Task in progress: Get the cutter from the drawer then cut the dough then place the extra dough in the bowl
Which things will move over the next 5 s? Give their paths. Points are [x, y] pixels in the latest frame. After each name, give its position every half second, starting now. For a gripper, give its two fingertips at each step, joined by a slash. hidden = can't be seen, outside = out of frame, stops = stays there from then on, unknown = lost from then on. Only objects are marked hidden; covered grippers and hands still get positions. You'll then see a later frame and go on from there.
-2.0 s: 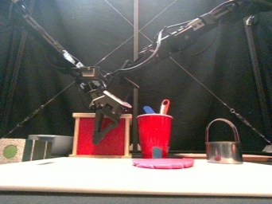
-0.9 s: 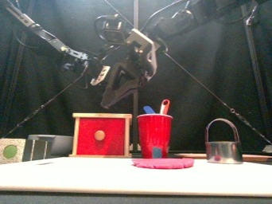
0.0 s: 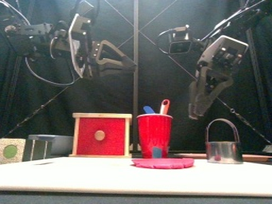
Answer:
round metal cutter with handle: [224, 146] [224, 146] [199, 139] [174, 133] [164, 136] [164, 138] [164, 138] [164, 138] [164, 138] [161, 137] [165, 138]
robot's left gripper: [132, 64]/[133, 61] [132, 65]/[132, 61] [129, 75]/[129, 71] [118, 86]/[117, 83] [113, 92]/[113, 89] [113, 93]/[113, 90] [114, 94]/[114, 88] [125, 82]/[126, 75] [138, 96]/[138, 87] [138, 108]/[139, 100] [137, 112]/[139, 104]
robot's right gripper: [199, 106]/[191, 113] [221, 123]/[211, 127] [200, 104]/[196, 108] [163, 103]/[161, 107] [158, 110]/[157, 113] [157, 114]/[156, 118] [165, 87]/[158, 100] [192, 60]/[174, 78] [190, 98]/[176, 115] [183, 103]/[172, 117] [190, 109]/[178, 122]

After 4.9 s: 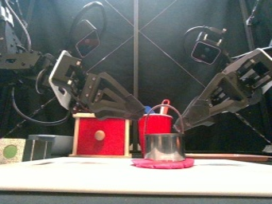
robot's left gripper: [137, 111]/[139, 104] [140, 111]/[139, 104] [145, 109]/[145, 102] [149, 122]/[149, 119] [148, 124]/[148, 121] [146, 127]/[145, 125] [143, 131]/[142, 130] [140, 147]/[138, 148] [138, 155]/[136, 156] [136, 159]/[133, 161] [135, 161]/[132, 163]
robot's right gripper: [190, 109]/[177, 122] [189, 97]/[176, 114] [189, 102]/[176, 119] [187, 106]/[175, 122] [186, 115]/[177, 125] [180, 120]/[172, 129] [179, 128]/[175, 133] [185, 143]/[180, 146] [194, 156]/[188, 158] [201, 163]/[195, 165] [202, 164]/[196, 165]

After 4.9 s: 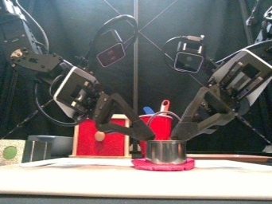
round metal cutter with handle: [166, 143] [166, 143] [166, 144] [167, 143] [170, 142] [159, 141] stops
flat pink dough: [163, 164] [163, 164] [163, 164] [164, 165] [167, 164] [156, 164] stops
robot's left gripper: [135, 161]/[132, 163] [136, 161]/[133, 163] [134, 162]/[131, 164] [137, 160]/[134, 162] [142, 152]/[136, 154] [141, 129]/[136, 124] [146, 113]/[140, 108] [124, 106]/[116, 100] [133, 133]/[128, 133] [129, 145]/[124, 148] [129, 153]/[125, 156]
robot's right gripper: [202, 164]/[196, 165] [203, 165]/[197, 166] [203, 167]/[197, 168] [200, 164]/[194, 166] [200, 153]/[187, 159] [200, 130]/[186, 141] [187, 122]/[175, 133] [181, 119]/[170, 131] [177, 100]/[167, 115] [160, 89]/[153, 106] [157, 103]/[152, 117]

